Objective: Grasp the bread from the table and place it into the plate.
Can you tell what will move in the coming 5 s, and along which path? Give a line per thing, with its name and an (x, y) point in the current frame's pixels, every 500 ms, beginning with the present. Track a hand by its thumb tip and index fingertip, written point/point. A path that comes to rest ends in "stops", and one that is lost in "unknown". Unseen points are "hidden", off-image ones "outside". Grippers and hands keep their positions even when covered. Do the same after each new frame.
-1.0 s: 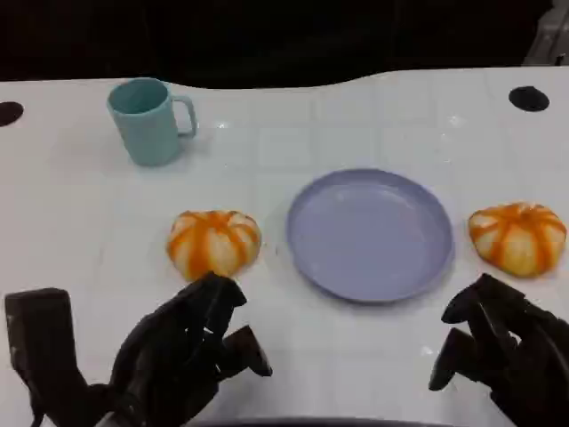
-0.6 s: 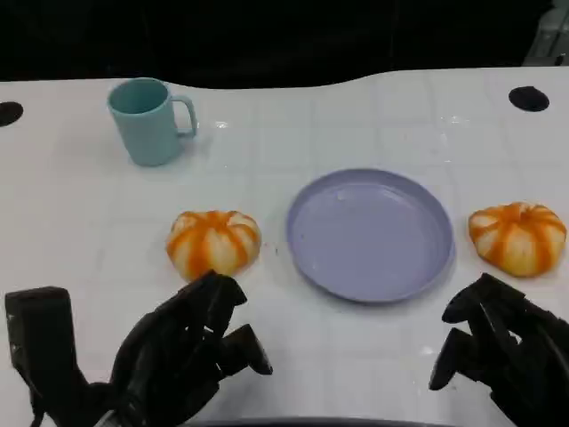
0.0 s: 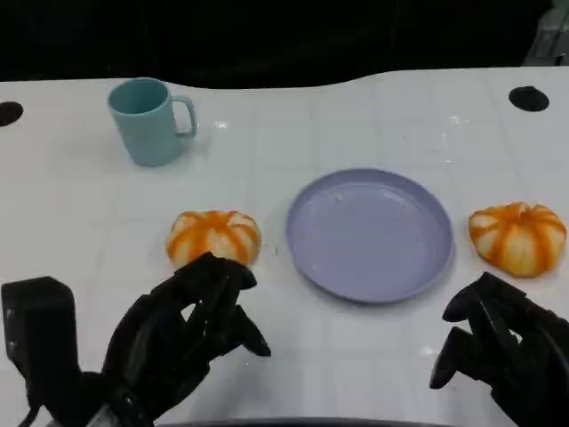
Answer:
orange-striped bread roll: (213, 246) (213, 246) (213, 246) (213, 246) (213, 246) (213, 246) (218, 238) (231, 219) (244, 200) (297, 188) (351, 184)
hand on the left: (268, 353)/(254, 283) (273, 328)/(277, 251) (236, 319)/(255, 209) (228, 307)/(245, 204) (224, 291)/(236, 203) (230, 279)/(239, 215) (237, 267)/(246, 211) (252, 247)/(253, 194) (267, 227)/(260, 176) (316, 218)/(316, 163) (364, 215)/(374, 157)

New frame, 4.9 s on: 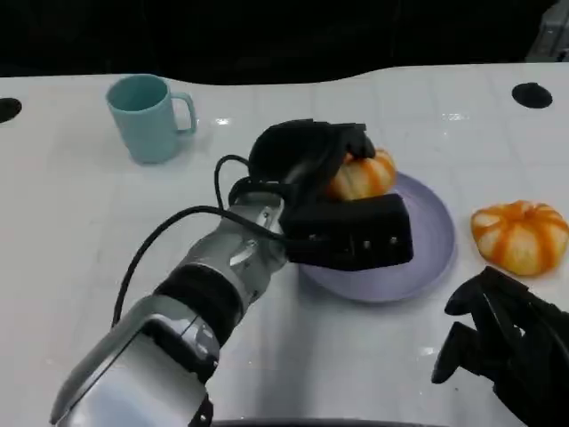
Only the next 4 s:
orange-striped bread roll: (349, 181) (362, 198) (366, 223) (367, 249) (368, 259) stops
hand on the left: (361, 213)/(371, 154) (374, 225)/(388, 168) (382, 235)/(397, 172) (384, 230)/(383, 157) (371, 213)/(377, 154) (333, 217)/(325, 155) (282, 297)/(259, 230) (266, 350)/(237, 280) (264, 365)/(235, 295)

